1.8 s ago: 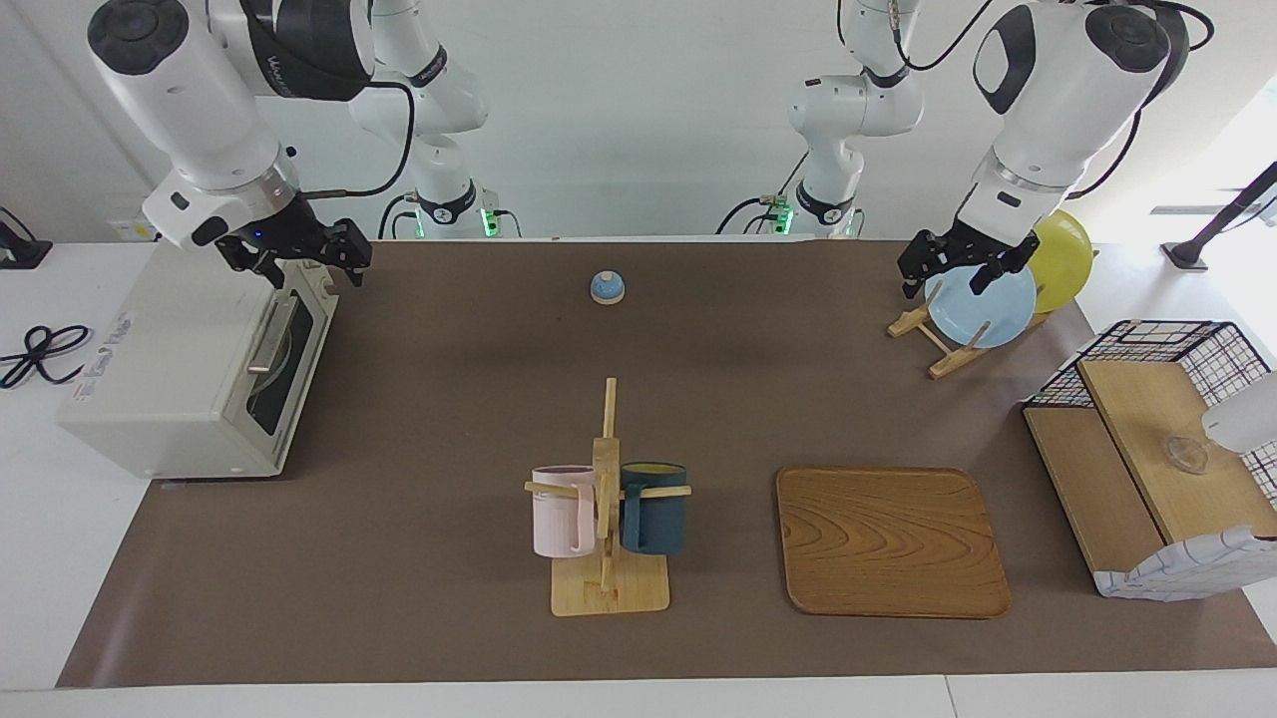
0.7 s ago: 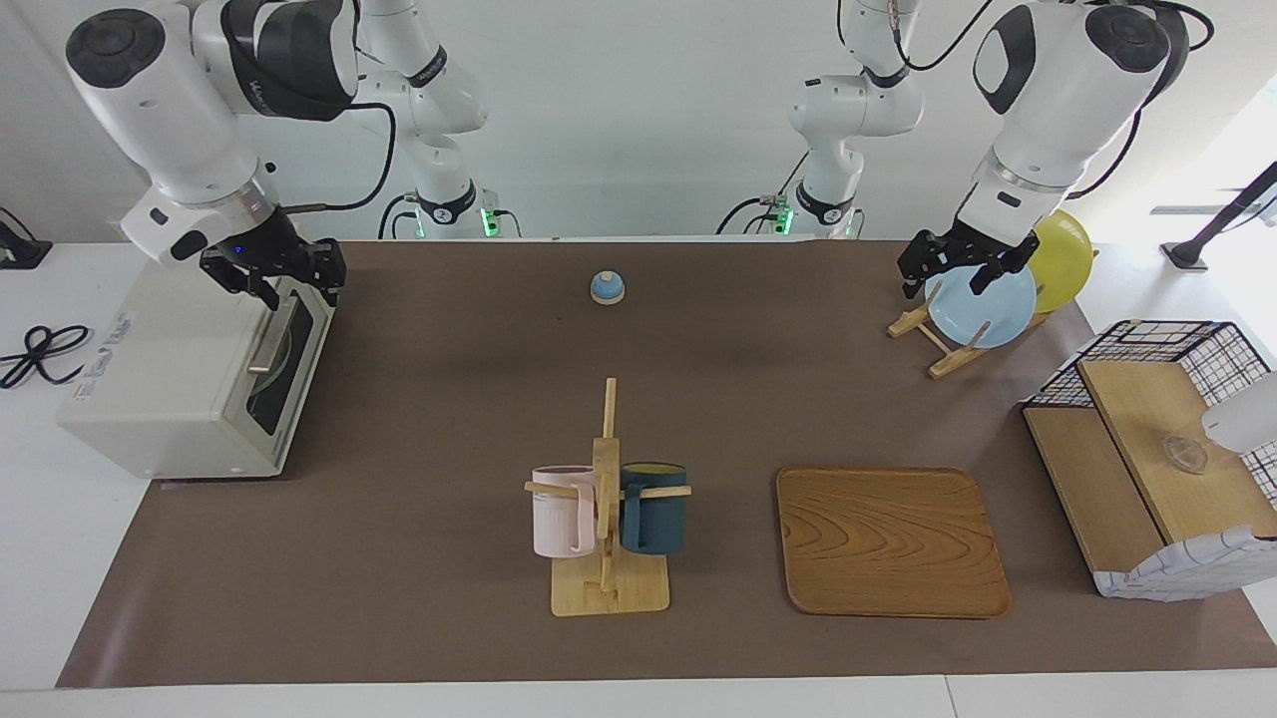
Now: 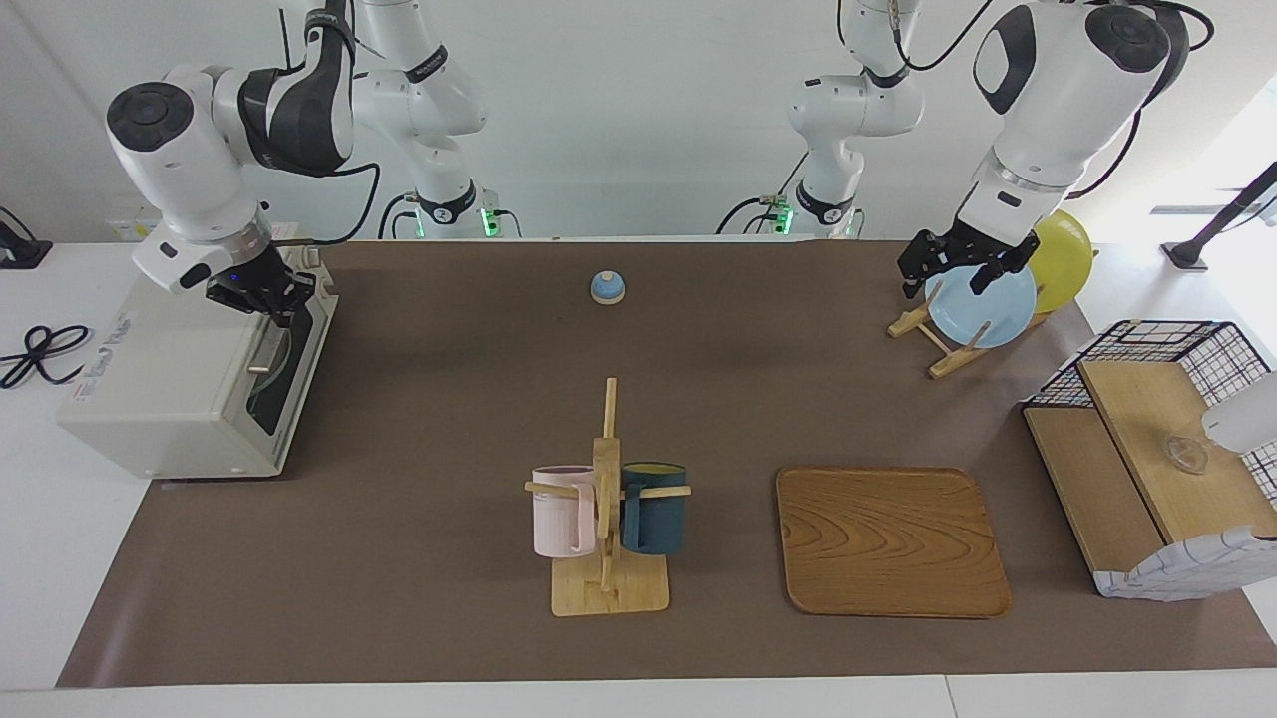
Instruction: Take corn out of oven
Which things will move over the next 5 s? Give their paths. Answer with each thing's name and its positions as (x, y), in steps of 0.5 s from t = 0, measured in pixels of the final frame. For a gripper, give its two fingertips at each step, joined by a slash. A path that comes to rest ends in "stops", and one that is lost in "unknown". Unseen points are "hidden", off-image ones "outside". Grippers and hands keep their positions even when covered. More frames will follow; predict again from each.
oven door with glass window: (285, 367) (285, 367) (285, 367) (287, 367) (289, 365) (297, 365) (314, 372) (332, 380) (348, 390) stops
robot's right gripper: (282, 323)/(283, 322) (265, 324)/(266, 324) (266, 324)/(267, 324) (274, 326)/(274, 326) (278, 327)/(278, 327) (312, 333)/(312, 333) (348, 349)/(349, 349) (384, 375)/(384, 375) (405, 398)/(405, 398) stops

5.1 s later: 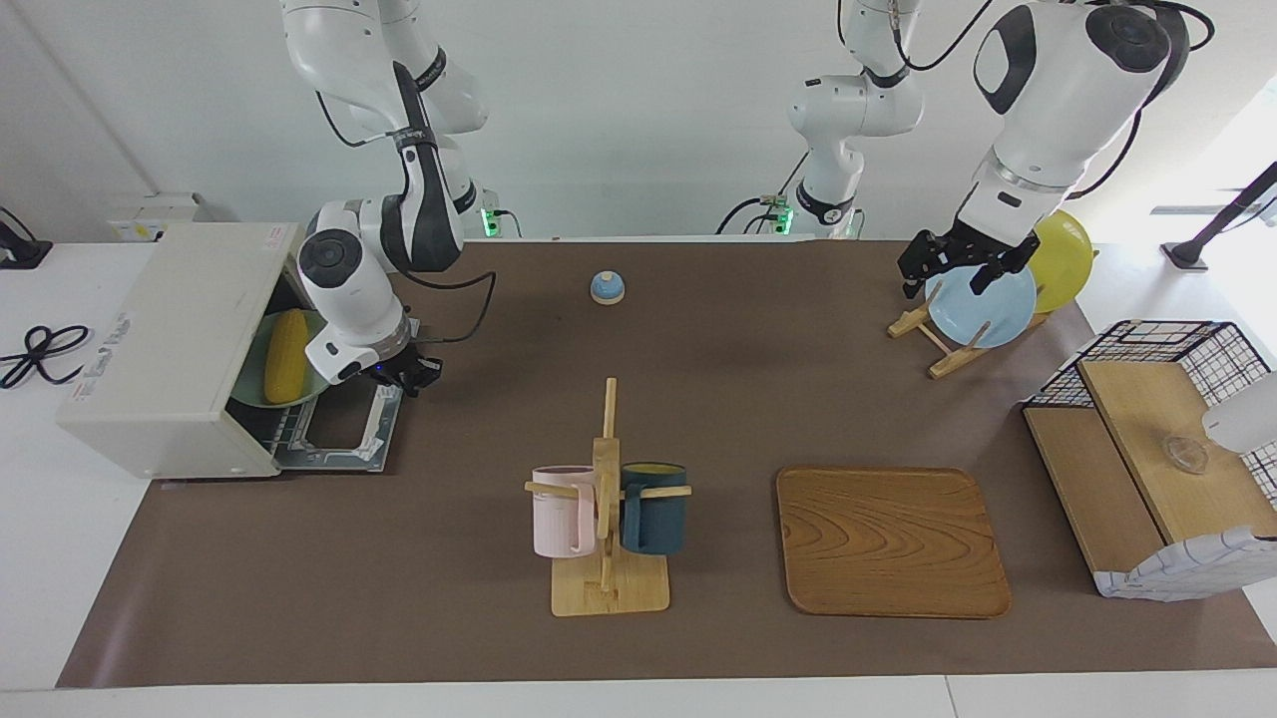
pale green plate: (281, 359) (286, 360) (289, 361) (289, 361) (289, 361) (290, 360) (298, 354) (362, 342) (477, 328) (590, 328) (639, 359)
yellow corn cob: (285, 355) (285, 355) (285, 355) (285, 355) (285, 355) (285, 354) (290, 350) (352, 338) (468, 323) (580, 320) (631, 353)
robot's left gripper: (912, 294)/(975, 289) (912, 294)/(975, 289) (912, 294)/(975, 289) (912, 294)/(975, 289) (912, 294)/(975, 289) (912, 294)/(975, 289) (913, 294)/(975, 289) (920, 295)/(982, 289) (924, 295)/(985, 289) (943, 298)/(1003, 290) (989, 298)/(1049, 290)
robot's right gripper: (412, 394)/(412, 394) (379, 366)/(401, 367) (335, 349)/(369, 353) (336, 351)/(367, 355) (330, 349)/(357, 351) (341, 351)/(358, 353) (349, 348)/(351, 348) (418, 334)/(419, 334) (509, 314)/(511, 314) (649, 334)/(650, 335) (688, 363)/(690, 364)

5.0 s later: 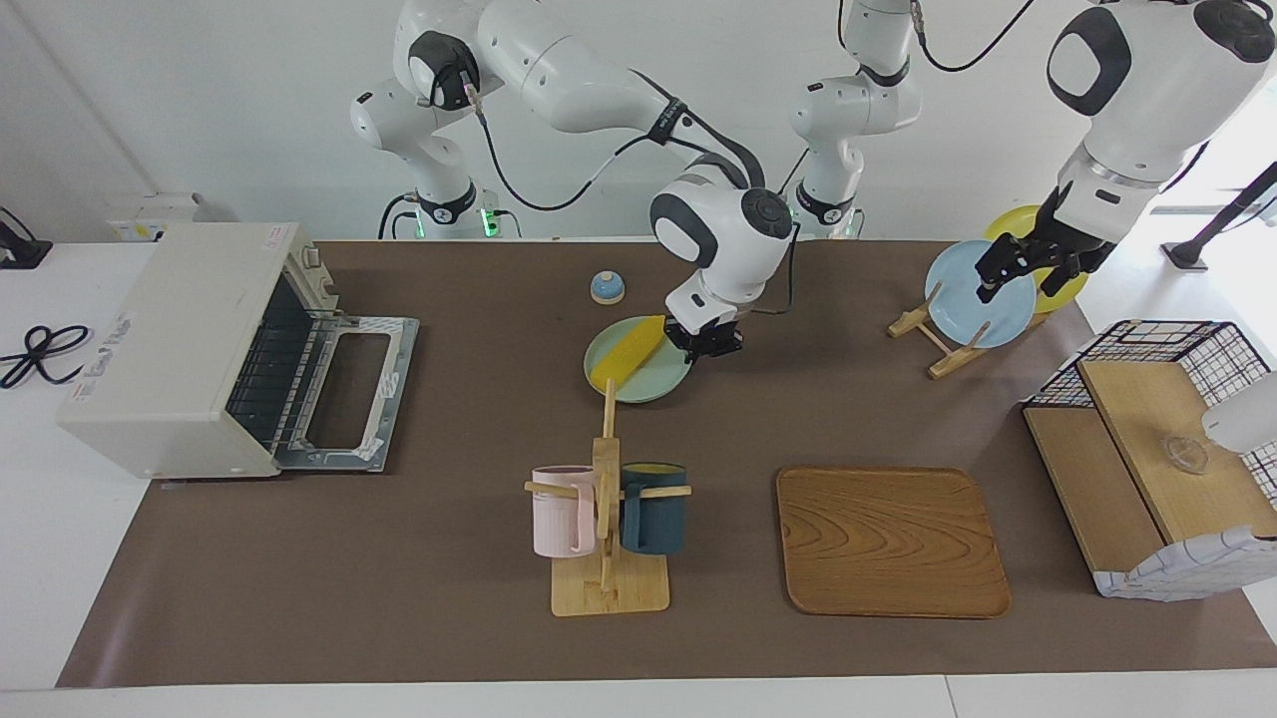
oven door with glass window: (351, 393) (351, 393) (351, 393) (351, 393) (351, 393) (351, 393) (351, 393) (351, 393) (350, 391) (347, 389) (322, 372)
robot's left gripper: (988, 298)/(1048, 290) (992, 296)/(1053, 291) (989, 296)/(1052, 292) (952, 302)/(1017, 303) (828, 313)/(889, 327) (729, 324)/(784, 346) (645, 325)/(691, 352) (618, 346)/(660, 372) (615, 357)/(658, 383) (615, 363)/(645, 381) (624, 370)/(650, 384)
robot's right gripper: (688, 362)/(690, 363) (687, 373)/(689, 374) (691, 374)/(710, 377) (654, 346)/(657, 347) (545, 339)/(545, 339) (468, 353)/(469, 353) (444, 354)/(444, 354) (423, 357)/(424, 357) (418, 358)/(418, 359) (411, 355)/(412, 355) (375, 322)/(375, 323)

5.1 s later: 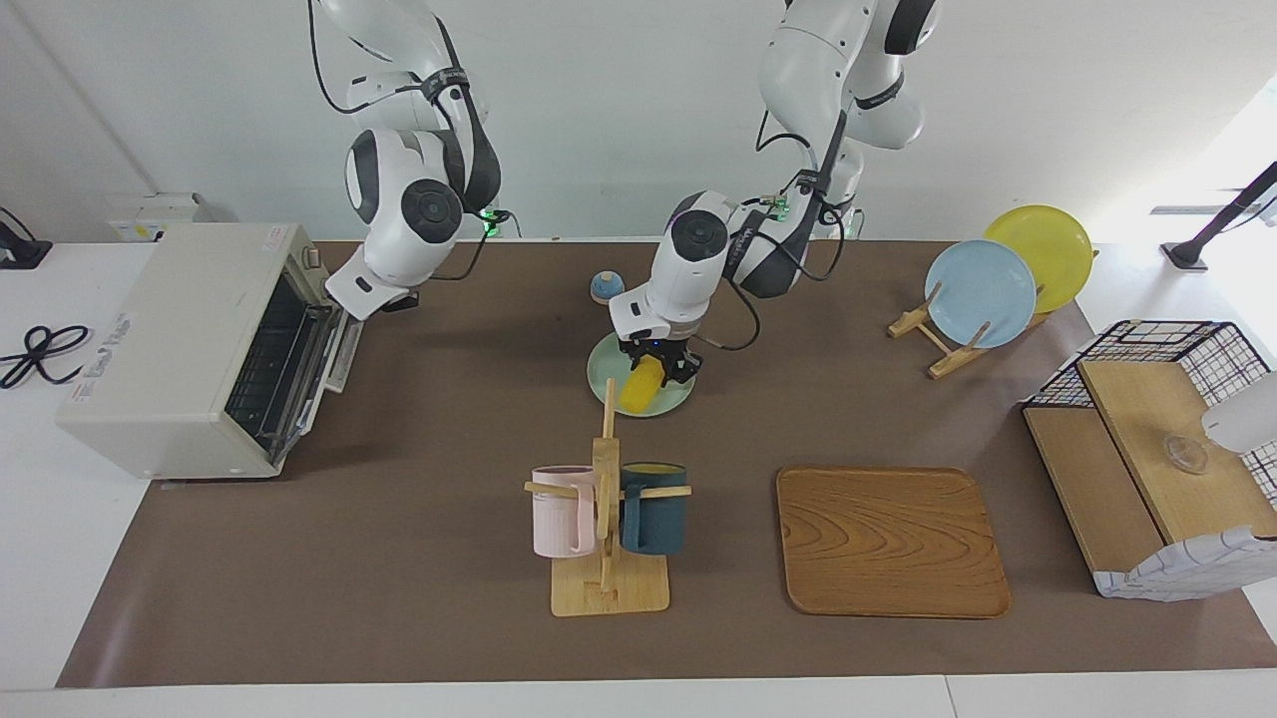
oven door with glass window: (315, 367) (285, 367) stops
yellow corn cob: (646, 373) (730, 369) (823, 425) (870, 481) (900, 525) (906, 543) stops
robot's left gripper: (634, 373)/(661, 387) (725, 372)/(758, 382) (821, 434)/(855, 438) (872, 515)/(906, 515) (892, 544)/(924, 540) (891, 555)/(922, 550) (892, 552)/(947, 545) (962, 486)/(1021, 476) (995, 349)/(1058, 339) (976, 269)/(1036, 263) (944, 281)/(1008, 276)
robot's right gripper: (360, 314)/(361, 314) (283, 292)/(284, 292) (283, 289)/(283, 289) (296, 267)/(301, 268) (345, 278)/(368, 276) (325, 277)/(393, 269) (325, 290)/(396, 281) (315, 273)/(385, 267) (309, 279)/(379, 274) (305, 277)/(375, 273) (300, 274)/(370, 274)

